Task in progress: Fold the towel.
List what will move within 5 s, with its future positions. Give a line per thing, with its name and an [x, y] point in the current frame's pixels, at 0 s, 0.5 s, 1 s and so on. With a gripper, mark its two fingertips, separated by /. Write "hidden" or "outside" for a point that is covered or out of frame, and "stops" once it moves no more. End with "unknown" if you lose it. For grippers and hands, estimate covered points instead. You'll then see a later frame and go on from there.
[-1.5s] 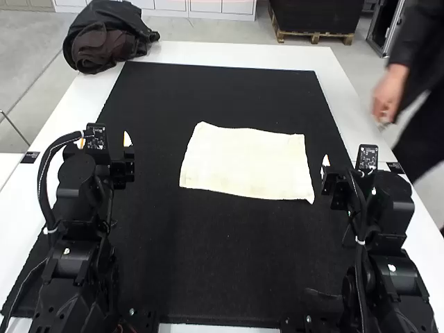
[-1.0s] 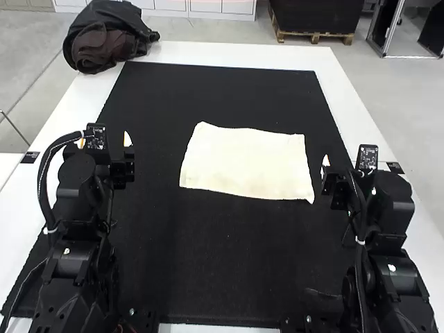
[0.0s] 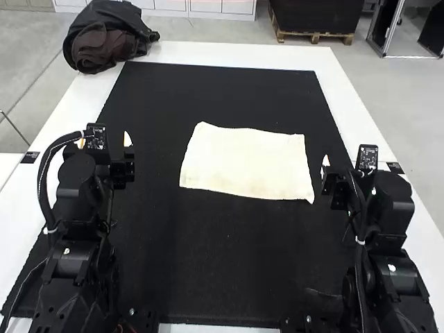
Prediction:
robot's left gripper: [86, 137]/[126, 136] [86, 137]/[126, 136] [86, 137]/[126, 136] [86, 137]/[126, 136] [86, 137]/[126, 136] [87, 137]/[126, 136] [98, 138]/[136, 140] [82, 87]/[126, 92] [109, 42]/[146, 49] [142, 89]/[170, 96] [173, 113]/[198, 119]
robot's right gripper: [328, 157]/[364, 156] [328, 157]/[364, 156] [328, 157]/[364, 156] [328, 157]/[364, 156] [328, 157]/[364, 156] [328, 157]/[364, 156] [328, 157]/[364, 154] [353, 118]/[397, 108] [360, 44]/[401, 41] [322, 113]/[351, 118] [309, 121]/[336, 123]

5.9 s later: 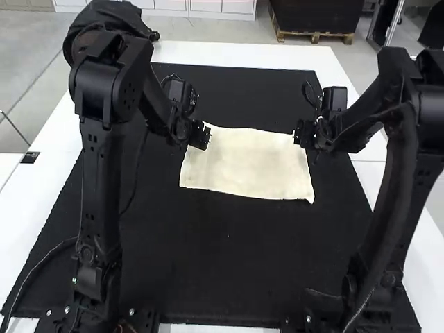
cream towel: [247, 162] [247, 162] [247, 162] [247, 162] [247, 162] [247, 162] [246, 161] [246, 161] [246, 166] [246, 171] [246, 176]
robot's left gripper: [187, 129]/[209, 135] [190, 126]/[212, 132] [191, 127]/[212, 132] [188, 132]/[209, 137] [205, 136]/[205, 136] [205, 136]/[205, 136] [200, 126]/[200, 126] [195, 131]/[195, 131] [193, 132]/[193, 132] [190, 147]/[190, 147] [189, 162]/[189, 162]
robot's right gripper: [296, 131]/[320, 131] [293, 135]/[316, 135] [291, 137]/[313, 137] [290, 141]/[311, 141] [296, 142]/[296, 142] [302, 142]/[302, 142] [302, 137]/[302, 137] [303, 137]/[303, 137] [305, 138]/[305, 138] [306, 152]/[306, 152] [307, 169]/[307, 169]

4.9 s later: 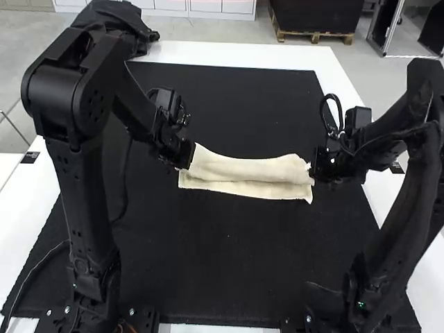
cream towel: [246, 176] [246, 178] [246, 179] [245, 179] [245, 179] [245, 179] [245, 179] [244, 181] [251, 184] [247, 178] [238, 176]
robot's left gripper: [189, 160]/[189, 160] [190, 167]/[190, 167] [169, 170]/[193, 173] [160, 154]/[185, 154] [160, 152]/[186, 150] [153, 139]/[179, 135] [147, 131]/[174, 126] [147, 132]/[173, 127] [139, 128]/[166, 123] [137, 128]/[165, 123] [134, 129]/[162, 124]
robot's right gripper: [308, 165]/[308, 165] [308, 174]/[308, 174] [307, 172]/[328, 175] [303, 172]/[326, 177] [303, 165]/[325, 170] [299, 166]/[321, 170] [298, 174]/[319, 176] [301, 183]/[301, 183] [311, 183]/[311, 183] [295, 160]/[295, 160] [258, 143]/[258, 143]

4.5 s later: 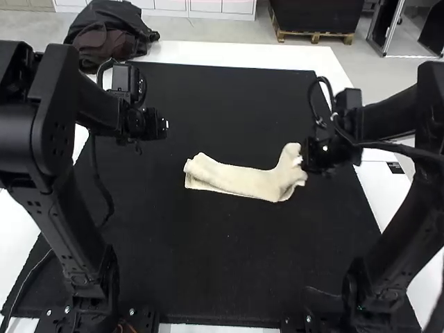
cream towel: [247, 178] [238, 176] [228, 175] [219, 173] [218, 172] stops
robot's left gripper: [137, 128]/[165, 123] [134, 129]/[162, 124] [123, 130]/[151, 124] [118, 136]/[146, 129] [118, 137]/[146, 130] [118, 137]/[146, 130] [118, 137]/[146, 130] [118, 134]/[146, 128] [118, 133]/[146, 127] [114, 131]/[143, 124] [112, 131]/[140, 123]
robot's right gripper: [295, 160]/[295, 160] [258, 143]/[258, 143] [231, 154]/[232, 154] [213, 157]/[213, 157] [208, 151]/[208, 151] [198, 144]/[211, 145] [195, 119]/[206, 123] [222, 147]/[222, 147] [216, 162]/[216, 162] [211, 166]/[211, 166] [209, 167]/[209, 167]

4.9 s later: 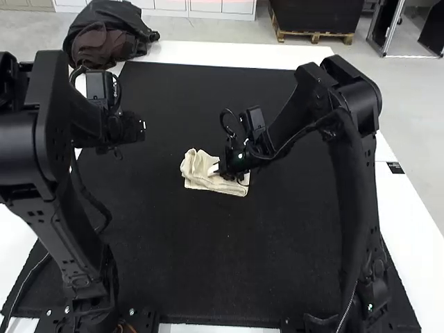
robot's left gripper: [112, 131]/[141, 123] [112, 131]/[140, 123] [112, 131]/[140, 123] [113, 129]/[141, 122] [113, 131]/[141, 123] [109, 116]/[138, 109] [107, 35]/[141, 29] outside outside [68, 58]/[118, 63] [92, 138]/[130, 136]
robot's right gripper: [209, 170]/[209, 170] [203, 141]/[203, 141] [195, 151]/[195, 151] [190, 156]/[190, 156] [185, 163]/[185, 163] [183, 131]/[183, 131] outside outside outside [351, 94]/[397, 90] [332, 156]/[368, 155]

